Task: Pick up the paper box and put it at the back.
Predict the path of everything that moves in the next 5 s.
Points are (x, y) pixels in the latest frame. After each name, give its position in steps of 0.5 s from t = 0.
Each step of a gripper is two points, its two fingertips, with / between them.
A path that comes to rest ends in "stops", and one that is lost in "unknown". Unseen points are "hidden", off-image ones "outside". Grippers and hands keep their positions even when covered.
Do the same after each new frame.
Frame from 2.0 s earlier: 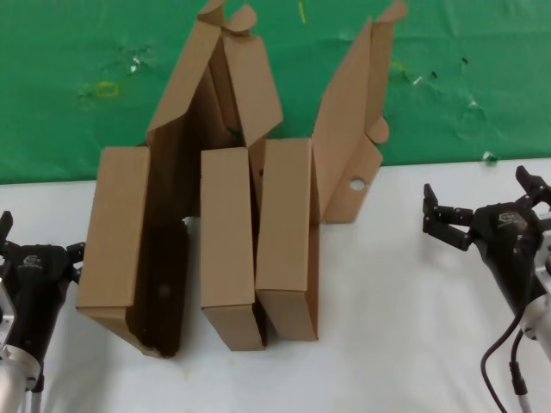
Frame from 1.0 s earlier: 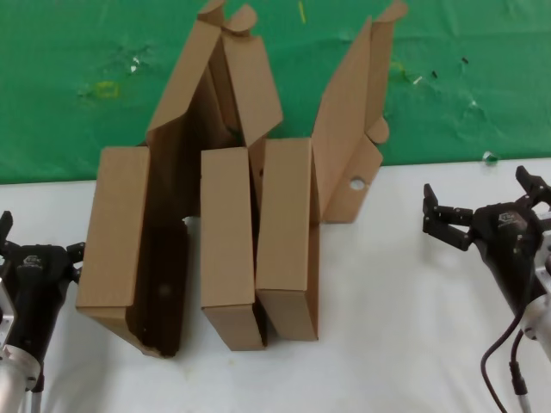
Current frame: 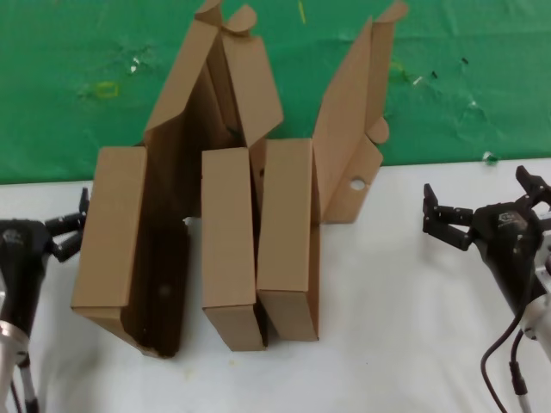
brown cardboard box with open lid: (152, 196) (152, 196) (152, 196) (152, 196) (152, 196) (152, 196) (152, 196) (155, 195) (159, 195) (165, 195) (177, 196)
left gripper: (0, 188)/(85, 188) (0, 155)/(48, 152) (0, 164)/(23, 160) (0, 173)/(6, 171) (0, 202)/(27, 207) (0, 219)/(45, 231) (0, 250)/(61, 274) (11, 254)/(89, 283) (22, 258)/(118, 291) (28, 235)/(129, 263) (45, 218)/(144, 241)
right gripper: (427, 184)/(520, 167) (427, 184)/(520, 167) (427, 184)/(520, 167) (428, 182)/(517, 165) (432, 175)/(505, 161) (445, 166)/(485, 158) (459, 163)/(470, 160) stops

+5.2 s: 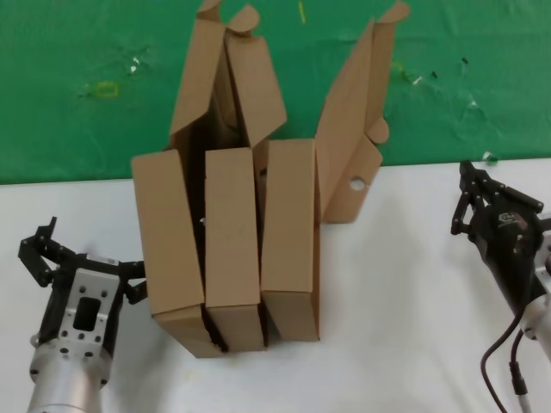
brown cardboard box with open lid: (318, 186) (329, 188) (320, 186) (320, 186) (320, 186) (320, 186) (319, 186) (319, 186) (328, 184) (350, 180) (394, 150)
brown cardboard box with open lid: (182, 197) (213, 199) (206, 198) (205, 198) (204, 198) (205, 198) (201, 197) (198, 197) stops
brown cardboard box with open lid: (241, 182) (260, 184) (253, 183) stops
left gripper: (55, 217)/(153, 240) (76, 210)/(173, 233) (71, 206)/(169, 228) (70, 209)/(170, 228) (71, 213)/(171, 229) (72, 216)/(172, 230) (71, 218)/(170, 231) (69, 220)/(168, 233) (67, 222)/(166, 234) (64, 224)/(163, 234) (62, 225)/(162, 235)
right gripper: (462, 162)/(468, 161) (462, 162)/(468, 161) (462, 162)/(468, 161) (479, 149)/(497, 146) (448, 190)/(483, 159) (387, 268)/(443, 193) (311, 342)/(335, 250) (300, 341)/(324, 278) (301, 337)/(321, 299) (320, 329)/(332, 309) (369, 293)/(376, 286)

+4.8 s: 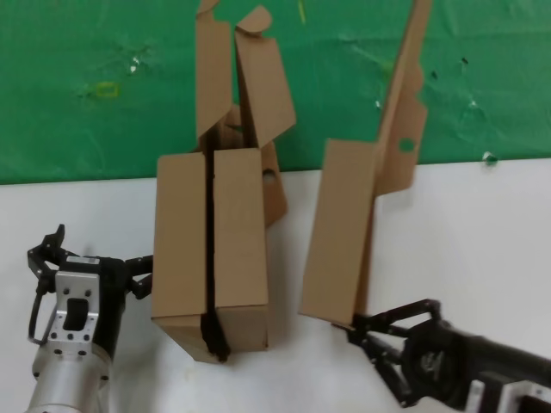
brown cardboard box with open lid: (363, 177) (441, 110) (518, 43) (514, 43) (498, 47) (463, 57) (437, 63) (423, 63) (411, 72) (399, 83) (399, 83)
left gripper: (62, 225)/(162, 235) (62, 225)/(162, 235) (62, 225)/(162, 236) (63, 226)/(162, 236) (63, 226)/(163, 236) (65, 224)/(164, 235) (66, 222)/(166, 235) (69, 221)/(168, 234) (71, 220)/(170, 234) (73, 219)/(172, 233) (69, 215)/(169, 231)
right gripper: (331, 324)/(339, 316) (425, 248)/(430, 242) (519, 173)/(522, 168) (516, 160)/(518, 153) (501, 152)/(503, 144) (469, 151)/(470, 143) (445, 150)/(446, 142) (431, 148)/(432, 141) (428, 153)/(430, 122) (427, 160)/(430, 100) (432, 114)/(474, 10)

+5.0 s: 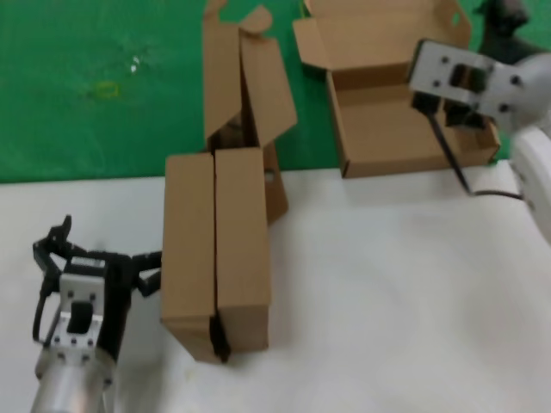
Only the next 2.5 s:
left gripper: (69, 215)/(169, 231) (62, 213)/(162, 226) (50, 210)/(151, 220) (38, 208)/(140, 215) (26, 207)/(128, 213) (14, 208)/(116, 212)
right gripper: (432, 114)/(474, 10) (407, 90)/(476, 4) (346, 125)/(407, 33) (308, 145)/(373, 58) (323, 148)/(405, 83) (379, 161)/(471, 126)

